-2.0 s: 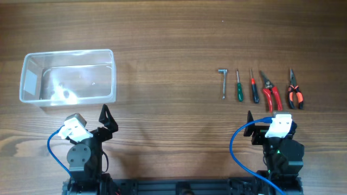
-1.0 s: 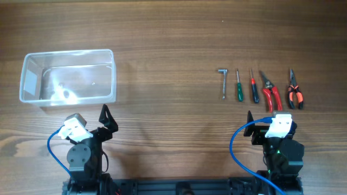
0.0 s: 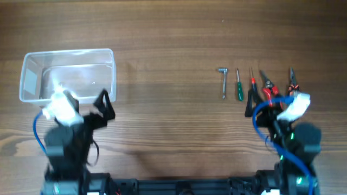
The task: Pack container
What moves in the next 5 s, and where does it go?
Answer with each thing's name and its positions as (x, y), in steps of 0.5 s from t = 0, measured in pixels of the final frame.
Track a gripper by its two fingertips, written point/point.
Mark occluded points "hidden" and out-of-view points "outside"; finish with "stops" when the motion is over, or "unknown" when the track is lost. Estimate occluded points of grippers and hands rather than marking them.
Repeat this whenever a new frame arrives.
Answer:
clear plastic container: (69, 77) (69, 77) (69, 77) (69, 77) (70, 76) (70, 76) (68, 76) (85, 77) (128, 75) (162, 72) (163, 73)
robot's left gripper: (77, 98)/(105, 90) (73, 44)/(103, 33) (87, 60)/(113, 53) (105, 77)/(126, 76) (114, 77)/(123, 77) (114, 78)/(122, 78) (116, 79)/(116, 79) (124, 81)/(124, 81) (183, 81)/(183, 81) (208, 77)/(208, 77) (204, 82)/(212, 82)
robot's right gripper: (250, 89)/(275, 93) (251, 49)/(273, 58) (258, 57)/(277, 69) (260, 61)/(280, 73) (261, 63)/(281, 76) (261, 63)/(281, 76) (261, 63)/(281, 76) (260, 63)/(281, 76) (260, 65)/(281, 78) (259, 69)/(279, 83) (258, 72)/(278, 86)

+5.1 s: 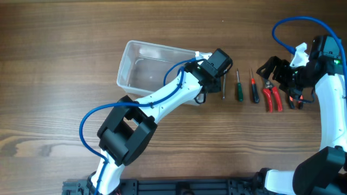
robot's left gripper: (204, 84)/(215, 83) (203, 78)/(215, 76) (192, 64)/(208, 64) (158, 45)/(183, 49) (100, 46)/(123, 44) (103, 56)/(118, 55) (110, 67)/(122, 66) (114, 76)/(124, 75) (116, 82)/(125, 80) (117, 83)/(125, 81) (114, 73)/(126, 71)
robot's right gripper: (258, 72)/(278, 86) (258, 72)/(278, 86) (258, 70)/(279, 83) (257, 68)/(275, 80) (217, 66)/(233, 69) (201, 79)/(214, 82) (202, 78)/(207, 79) (202, 73)/(206, 73) (204, 67)/(204, 67) (202, 65)/(210, 66) (198, 63)/(213, 65)

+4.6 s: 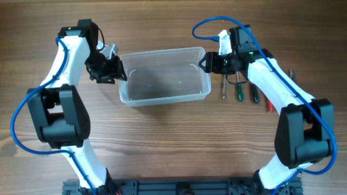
orange and black pliers: (294, 91) hidden hidden (294, 91) (294, 91) (294, 91) (295, 91) (295, 91) (296, 91) (251, 82) (184, 68)
robot's left gripper: (116, 82)/(127, 79) (107, 66)/(125, 63) (57, 42)/(88, 37) (45, 47)/(76, 39) stops
robot's right gripper: (200, 64)/(212, 66) (201, 59)/(216, 60) (296, 49)/(322, 56) (327, 72)/outside (309, 88)/(330, 93) (301, 87)/(316, 90) (289, 91)/(302, 93) (286, 98)/(295, 100) (289, 98)/(290, 99) (297, 69)/(299, 70) (185, 58)/(186, 56)

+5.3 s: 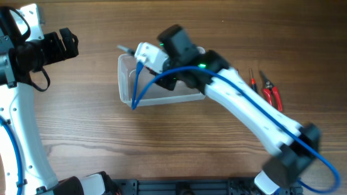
orange and black pliers: (149, 61) (145, 69) (148, 67) (149, 67) (154, 77) stops
robot's right gripper: (152, 71)/(153, 69) (148, 76)/(148, 74) (155, 70)/(155, 68) (155, 71)/(155, 70) (159, 81)/(159, 77) (162, 76)/(164, 63) (254, 30)/(281, 21) (285, 78)/(302, 83) (266, 88)/(281, 90) (267, 90)/(281, 90) (261, 103)/(274, 102)

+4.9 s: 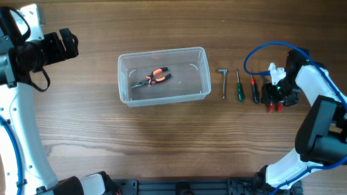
red-handled snips: (271, 92) (272, 92) (272, 92) (272, 73) (235, 73) (197, 73) (175, 73) stops
robot's right gripper: (262, 102)/(275, 101) (263, 102)/(271, 102) (267, 102)/(269, 102) (267, 78)/(269, 79) (208, 43)/(209, 42) (179, 73)/(179, 72) (187, 71)/(187, 69) (185, 70)/(186, 62) (202, 27)/(214, 12) (264, 46)/(282, 47) (248, 90)/(262, 90)

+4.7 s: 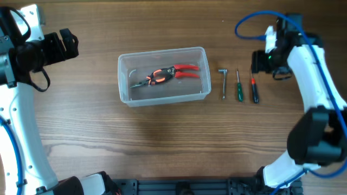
red and black screwdriver: (254, 88) (254, 88) (254, 88) (259, 62) (266, 19) hidden (150, 92) (149, 97) stops
robot's right gripper: (252, 69)/(270, 69) (249, 89)/(260, 89) (254, 91)/(255, 91) (259, 75)/(262, 75) (213, 29)/(216, 26) (150, 82)/(150, 79) (154, 93)/(154, 91) (161, 89)/(162, 84) (227, 17)/(247, 2) (252, 62)/(266, 63) (239, 88)/(247, 88)

